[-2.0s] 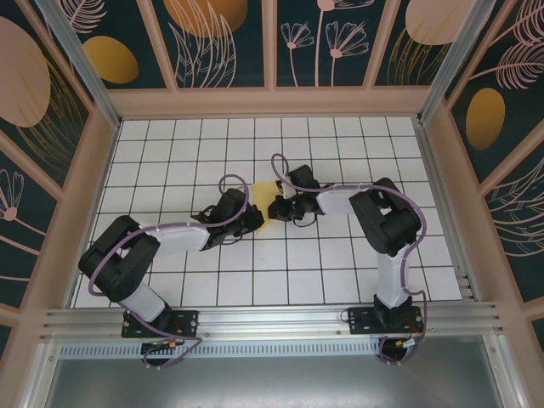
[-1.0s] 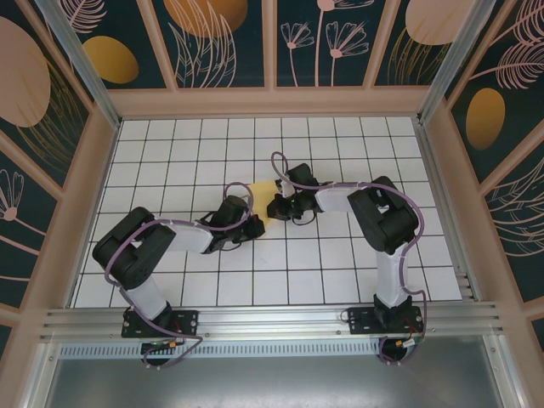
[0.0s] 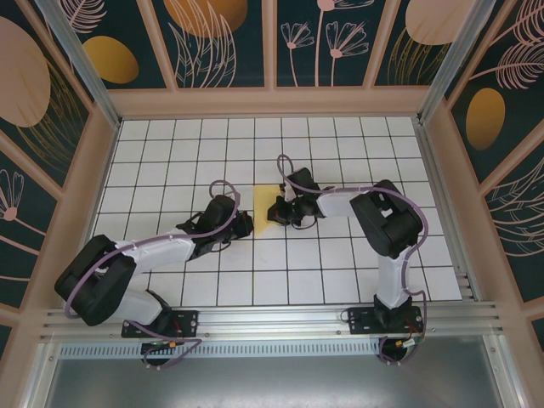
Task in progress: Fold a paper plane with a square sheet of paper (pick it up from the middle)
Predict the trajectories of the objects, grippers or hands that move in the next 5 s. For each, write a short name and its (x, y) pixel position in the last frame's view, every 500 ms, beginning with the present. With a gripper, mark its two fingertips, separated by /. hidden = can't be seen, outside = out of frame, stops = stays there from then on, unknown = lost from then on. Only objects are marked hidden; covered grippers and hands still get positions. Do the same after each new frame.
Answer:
yellow folded paper: (268, 206) (268, 206) (270, 206) (276, 210) stops
robot's left gripper: (251, 223)/(251, 223) (255, 221)/(256, 221) (255, 222)/(258, 221) (261, 212)/(268, 212) (266, 214)/(273, 216) (268, 215)/(272, 216) (269, 213)/(269, 213) (268, 210)/(268, 211) (267, 210)/(267, 210) (264, 209)/(266, 210) (250, 202)/(264, 204)
robot's right gripper: (268, 219)/(268, 219) (267, 192)/(269, 192) (278, 197)/(280, 198) (284, 194)/(292, 197) (291, 201)/(301, 206) (293, 202)/(303, 207) (294, 205)/(304, 212) (292, 211)/(299, 217) (286, 214)/(292, 219) (285, 213)/(287, 215) (286, 212)/(286, 213)

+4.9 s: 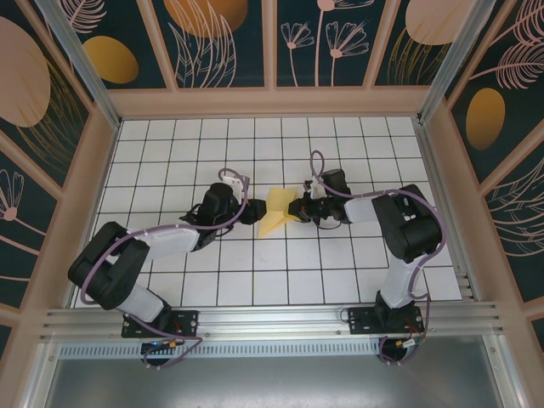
yellow folded paper: (280, 210) (281, 202) (281, 197) (283, 198) (284, 201) (284, 204) (285, 207) stops
robot's left gripper: (252, 202)/(265, 204) (255, 208)/(269, 215) (263, 210)/(274, 219) (264, 206)/(274, 215) (265, 209)/(273, 217) (268, 212)/(271, 216) (273, 221)/(275, 223) (275, 218)/(277, 219) stops
robot's right gripper: (285, 213)/(285, 213) (288, 210)/(288, 210) (284, 202)/(284, 203) (281, 203)/(281, 204) (279, 205)/(280, 205) (280, 201)/(287, 208) (289, 197)/(297, 204) (291, 208)/(297, 212) (288, 213)/(294, 216) stops

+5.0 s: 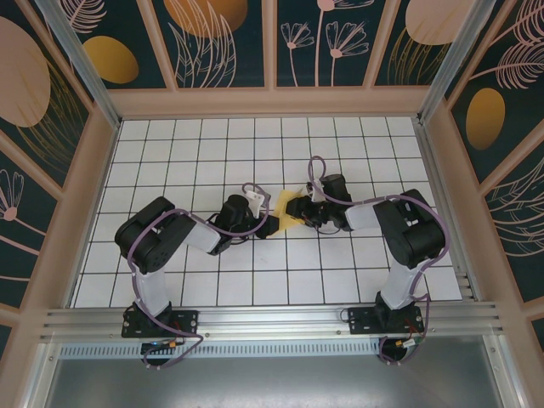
robot's left gripper: (277, 220)/(281, 221) (279, 219)/(280, 219) (277, 219)/(281, 220) (278, 217)/(282, 218) (271, 209)/(276, 210) (276, 213)/(278, 213) (275, 215)/(277, 215) (274, 216)/(276, 216) (272, 212)/(275, 211) (274, 206)/(275, 206) (279, 210)/(280, 210)

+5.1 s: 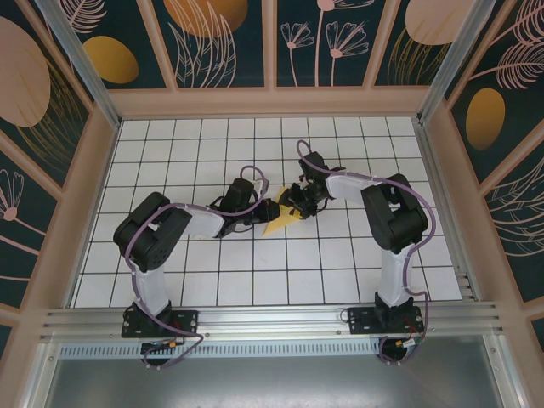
robot's right gripper: (283, 210)/(293, 216) (284, 210)/(293, 216) (285, 211)/(293, 217) (286, 212)/(293, 217) (285, 212)/(293, 217) (285, 211)/(293, 217) (288, 195)/(297, 201) (286, 198)/(287, 199) (282, 207)/(283, 208) (283, 208)/(283, 208) (286, 199)/(287, 199)

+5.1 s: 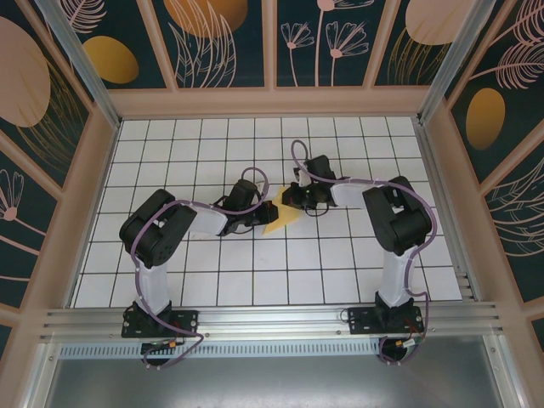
robot's left gripper: (276, 214)/(277, 214) (276, 215)/(277, 214) (276, 215)/(276, 215) (276, 215)/(276, 215) (276, 215)/(276, 215) (276, 215)/(276, 215) (271, 207)/(275, 206) (278, 214)/(281, 213) (271, 223)/(273, 222) (270, 223)/(273, 223) (266, 208)/(272, 207)
robot's right gripper: (282, 201)/(283, 201) (285, 203)/(285, 203) (299, 188)/(299, 188) (293, 181)/(293, 182) (286, 195)/(286, 195) (282, 202)/(283, 202) (284, 203)/(284, 203) (284, 203)/(284, 203) (288, 199)/(288, 199) (290, 202)/(294, 204) (290, 201)/(295, 203)

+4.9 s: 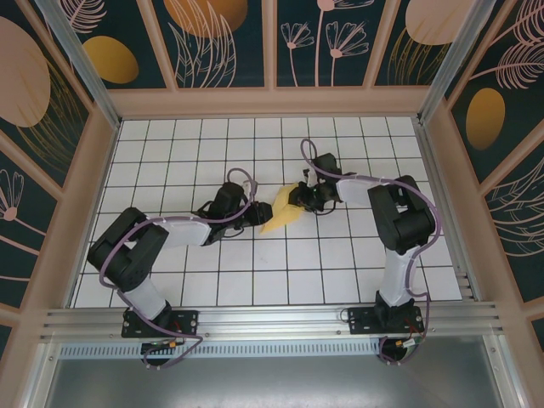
yellow folded paper: (285, 207) (286, 204) (286, 203) (286, 203) (291, 205) (295, 206) (297, 206) stops
robot's left gripper: (267, 212)/(272, 211) (269, 207)/(275, 207) (270, 214)/(276, 215) (274, 211)/(279, 213) (277, 213)/(279, 215) (285, 213)/(286, 213) stops
robot's right gripper: (290, 203)/(294, 205) (293, 196)/(297, 197) (289, 204)/(293, 206) (288, 203)/(292, 206) (287, 203)/(291, 205) (292, 208)/(295, 210) (297, 210)/(301, 212) (294, 199)/(296, 201) (294, 200)/(296, 201) (296, 199)/(298, 200) (299, 194)/(301, 195)

